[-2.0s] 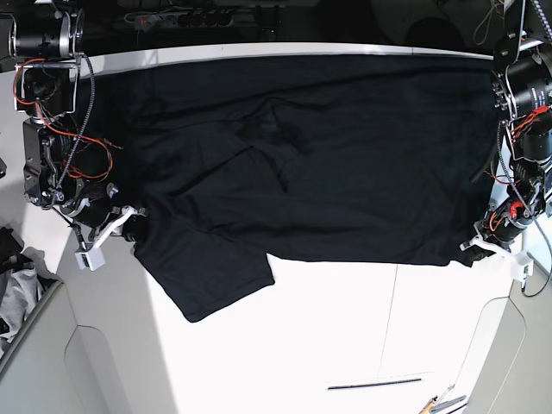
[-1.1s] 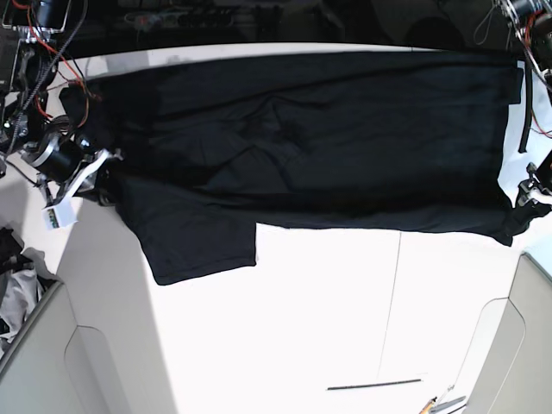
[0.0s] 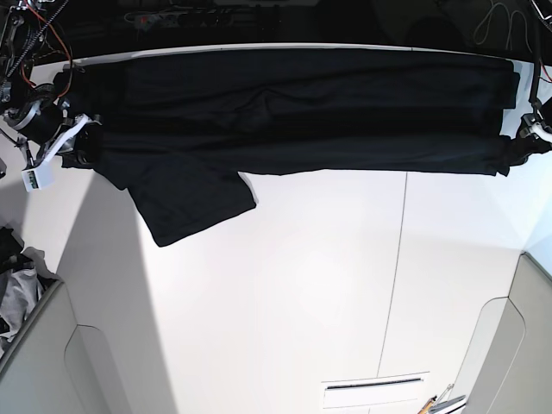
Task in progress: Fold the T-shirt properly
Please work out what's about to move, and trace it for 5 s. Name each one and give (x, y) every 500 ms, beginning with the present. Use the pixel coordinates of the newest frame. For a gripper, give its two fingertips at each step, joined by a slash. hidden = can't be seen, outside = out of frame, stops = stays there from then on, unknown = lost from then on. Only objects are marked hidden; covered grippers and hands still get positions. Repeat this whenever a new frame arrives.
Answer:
black T-shirt: (279, 121) (279, 121) (279, 121) (279, 121) (280, 120) (280, 119) (282, 117) (284, 113) stops
robot's left gripper: (509, 163)/(508, 163) (510, 161)/(505, 162) (522, 178)/(518, 178) (523, 181)/(519, 181) (523, 181)/(518, 181) (523, 181)/(518, 181) (523, 181)/(518, 181) (523, 181)/(518, 181) (523, 181)/(518, 181) outside/(549, 189) (540, 144)/(533, 149)
robot's right gripper: (97, 162)/(96, 163) (101, 161)/(91, 162) (81, 212)/(69, 215) (82, 225)/(61, 225) (159, 237)/(140, 239) (180, 234)/(179, 234) (225, 214)/(224, 214) (249, 114)/(248, 115) (246, 91)/(245, 91) (258, 105)/(243, 116) (236, 134)/(219, 145)

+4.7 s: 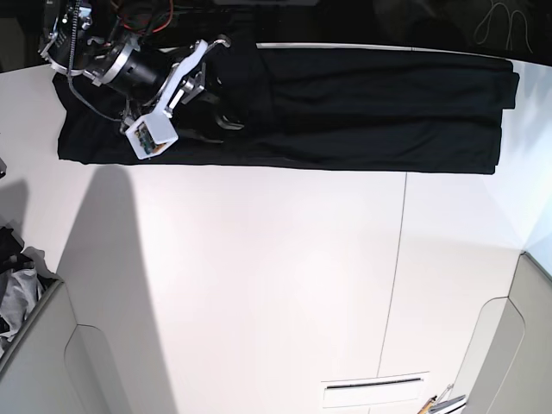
black T-shirt: (285, 110) (285, 110) (285, 110) (285, 110) (284, 110) (283, 110) (283, 110) (283, 110) (283, 110) (269, 110) (247, 109)
robot's left gripper: outside (535, 132)/(528, 139) (525, 112)/(521, 120) (498, 119)/(493, 125) (495, 121)/(487, 125) (500, 127)/(490, 133) (500, 124)/(492, 130) (499, 121)/(490, 127) (495, 127)/(494, 128) (485, 141)/(484, 142) (378, 142)/(377, 141)
robot's right gripper: (246, 123)/(229, 134) (232, 134)/(215, 146) (230, 134)/(213, 146) (231, 135)/(213, 146) (231, 136)/(214, 147) (231, 136)/(214, 147) (231, 136)/(214, 147) (231, 136)/(214, 147) (222, 138)/(205, 149) (124, 152)/(107, 155) (90, 147)/(75, 147)

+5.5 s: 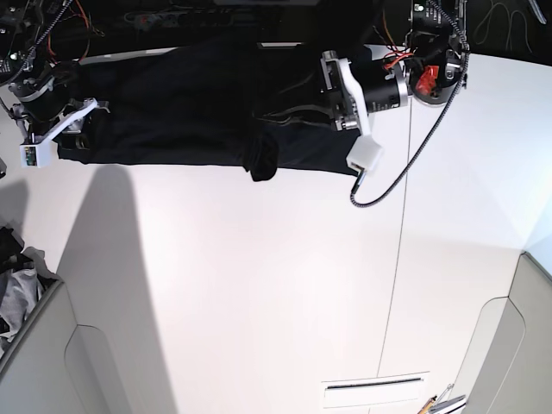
robot's left gripper: (264, 111)/(263, 109) (260, 128)/(259, 126) (254, 116)/(253, 114) (235, 119)/(226, 106) (265, 153)/(254, 140) (280, 152)/(277, 150) (223, 147)/(222, 146) (220, 190)/(220, 189) (223, 190)/(219, 184) (223, 187)/(219, 181) (250, 199)/(246, 194)
robot's right gripper: (92, 149)/(78, 149) (95, 151)/(81, 151) (95, 151)/(81, 151) (97, 152)/(83, 152) (97, 152)/(82, 152) (81, 159)/(66, 159) (81, 160)/(67, 160) (75, 156)/(56, 157) (76, 143)/(51, 140) (85, 139)/(68, 131) (91, 128)/(89, 127)

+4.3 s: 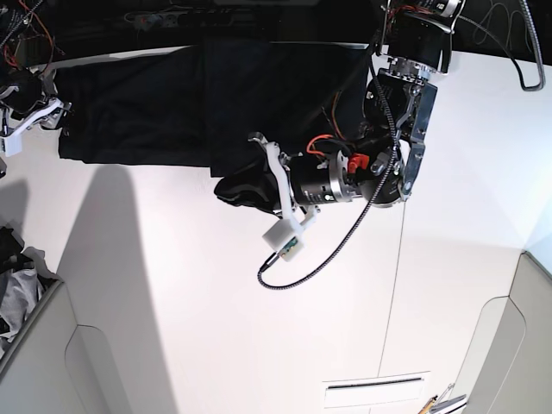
black T-shirt: (216, 108) (222, 111) (228, 114) (235, 116) (269, 114) (312, 111) (324, 103) (320, 103) (317, 103) stops
robot's left gripper: (223, 190)/(218, 185) (226, 190)/(222, 184) (313, 200)/(308, 198) (404, 149)/(403, 149) (402, 123)/(401, 123) (402, 123)/(401, 123) (401, 122)/(401, 122) (395, 121)/(394, 121) (427, 146)/(427, 146) (470, 156)/(469, 156) (470, 156)/(469, 156)
robot's right gripper: (83, 137)/(63, 132) (92, 131)/(86, 128) (90, 137)/(89, 136) (103, 169)/(102, 169) (228, 166)/(226, 167) (326, 149)/(324, 151) (368, 105)/(366, 107) (411, 105)/(396, 121) (407, 143)/(392, 162) (409, 148)/(394, 168) (367, 174)/(367, 174)

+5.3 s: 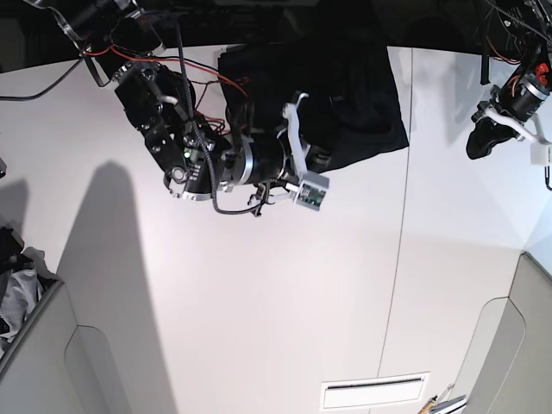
black T-shirt: (316, 104) (319, 103) (322, 102) (275, 143) (164, 208) (109, 207) (91, 204) stops
robot's left gripper: (470, 156)/(469, 156) (470, 156)/(470, 156) (470, 156)/(470, 156) (471, 157)/(470, 157) (471, 158)/(471, 158) (472, 161)/(471, 161) (473, 162)/(472, 162) (469, 166)/(469, 166) (484, 117)/(483, 117) (482, 20)/(481, 20) outside
robot's right gripper: (331, 161)/(330, 161) (338, 115)/(338, 115) (337, 107)/(337, 107) (316, 138)/(316, 138) (166, 228)/(166, 228) (83, 218)/(83, 218) (56, 275)/(56, 275) (90, 253)/(89, 253) (128, 118)/(128, 118) (150, 5)/(149, 6) outside

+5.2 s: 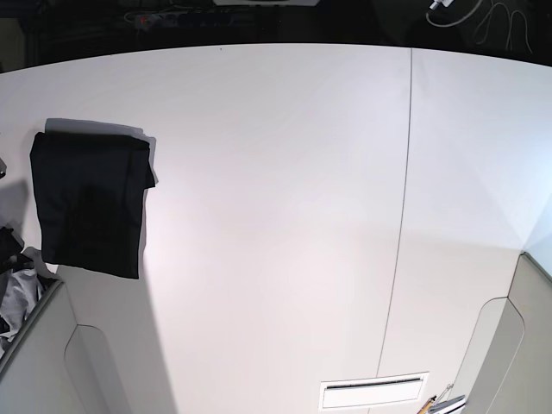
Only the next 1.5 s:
robot's left gripper: outside outside (369, 27)/(368, 26) (368, 43)/(367, 43)
robot's right gripper: outside outside (222, 11)/(222, 11) (211, 53)/(211, 53)

